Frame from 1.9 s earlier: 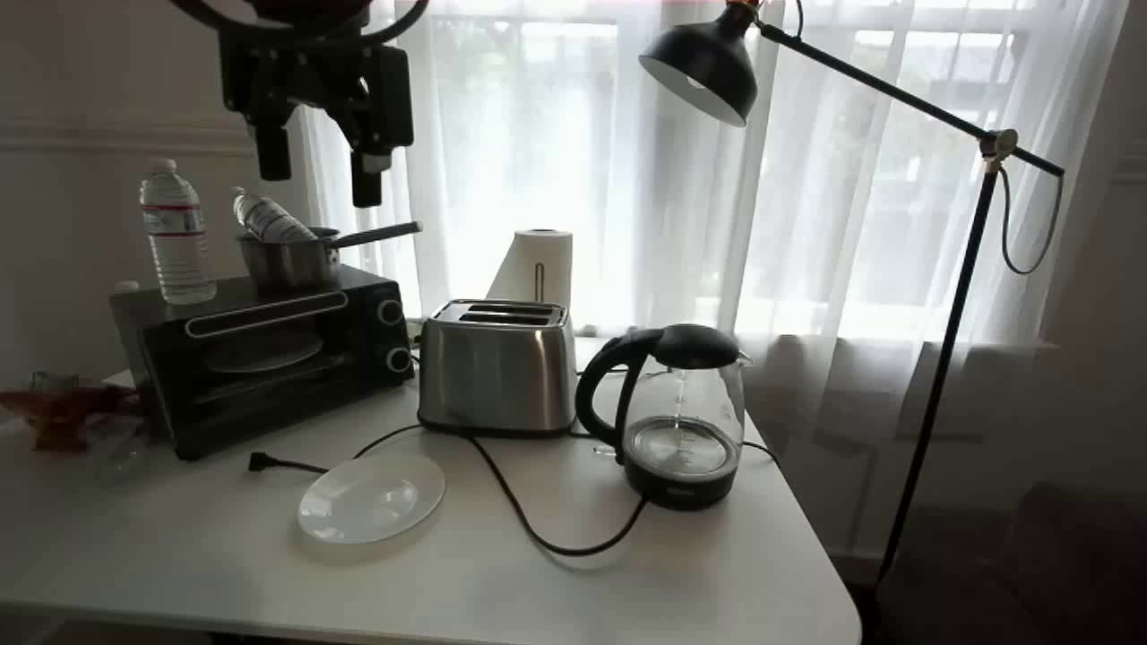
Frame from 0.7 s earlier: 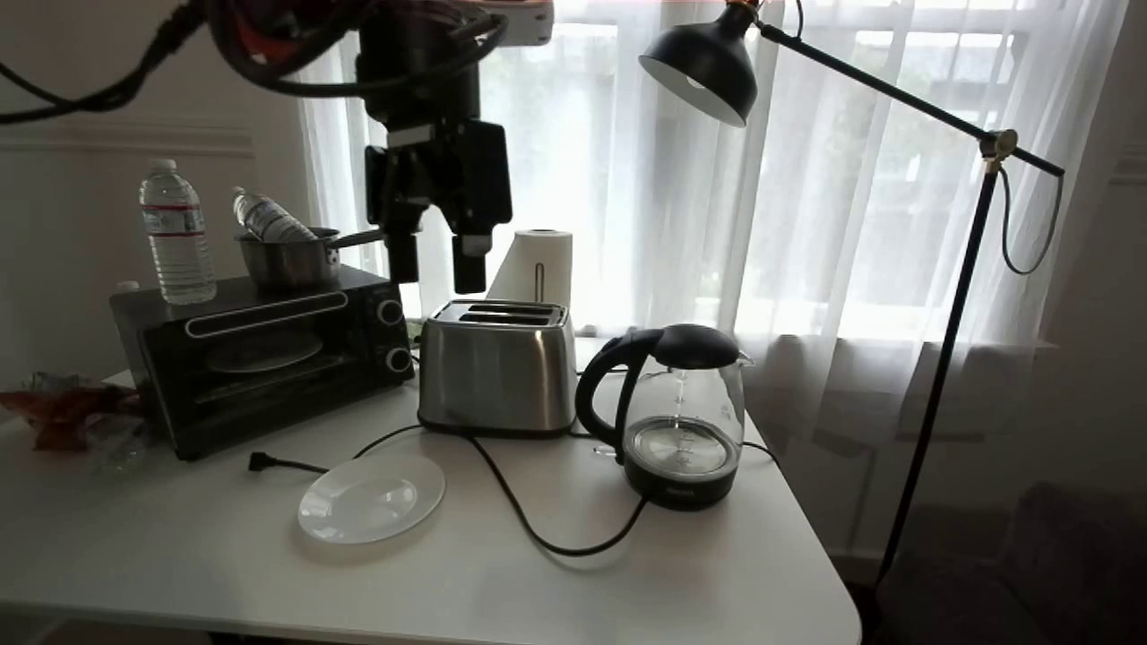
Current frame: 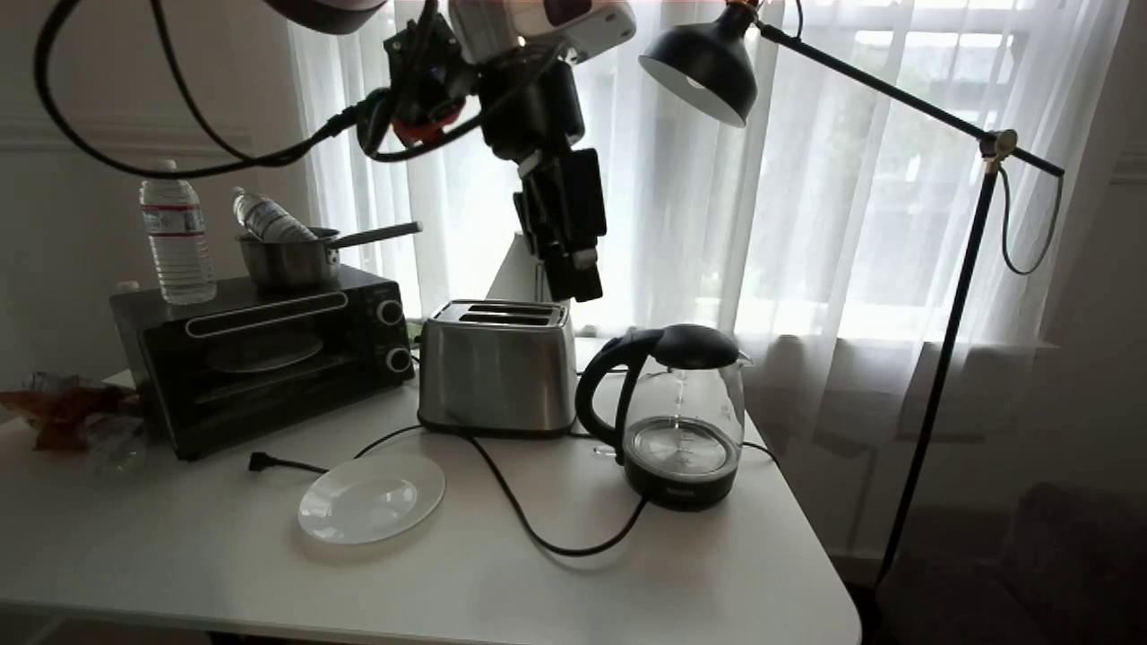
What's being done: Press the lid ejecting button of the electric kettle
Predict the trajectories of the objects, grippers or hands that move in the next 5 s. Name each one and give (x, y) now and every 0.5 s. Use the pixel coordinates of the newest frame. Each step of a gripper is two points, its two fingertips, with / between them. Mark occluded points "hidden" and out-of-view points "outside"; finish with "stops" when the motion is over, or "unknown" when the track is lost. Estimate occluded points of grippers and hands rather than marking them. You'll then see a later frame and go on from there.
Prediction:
gripper: (594, 297)/(569, 298) (604, 305)/(604, 304) (596, 307)/(597, 306) (600, 306)/(600, 306) (621, 317)/(621, 317) (619, 321)/(619, 321) (619, 332)/(619, 331) stops

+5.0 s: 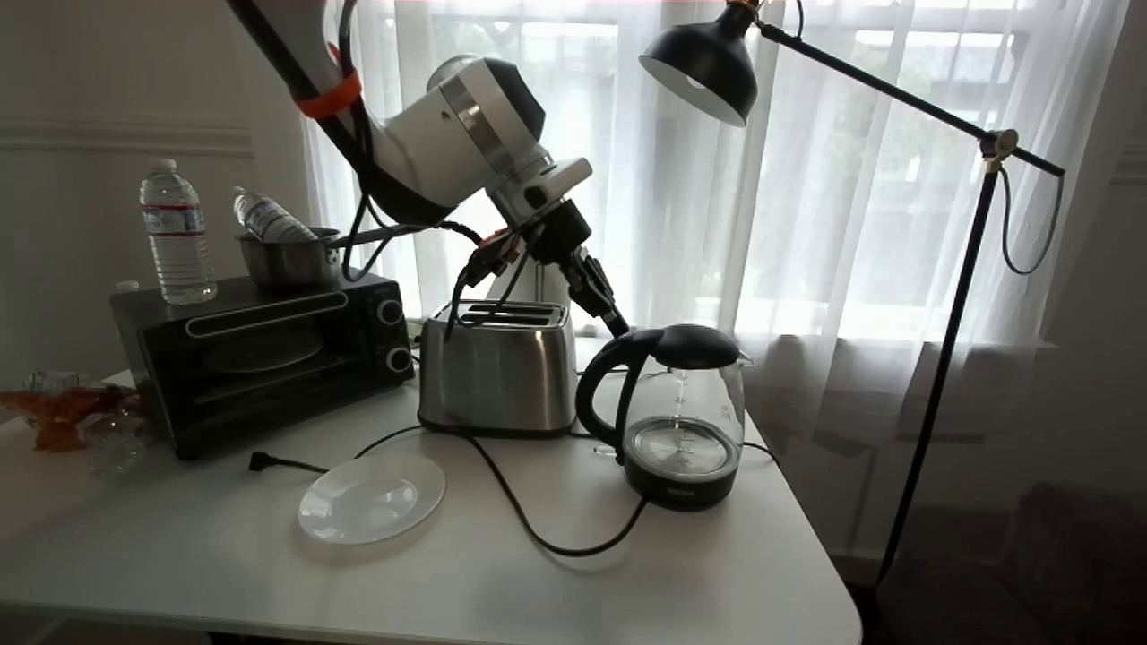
black kettle lid: (695, 346) (695, 346) (694, 345) (693, 345) (692, 344) (692, 342) (697, 344) (697, 344) (697, 344) (693, 322) (682, 306)

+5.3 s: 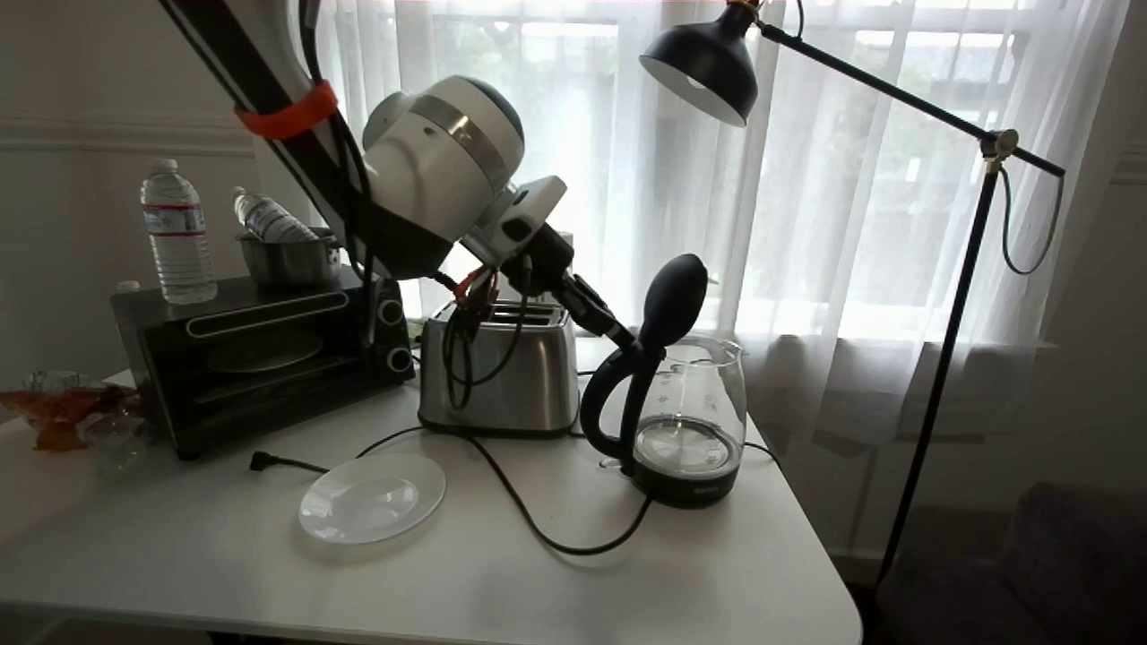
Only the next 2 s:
gripper: (627, 343)/(627, 343) (649, 326)/(648, 325) (628, 253)/(622, 245) (572, 215)/(551, 195) (533, 217)/(497, 200)

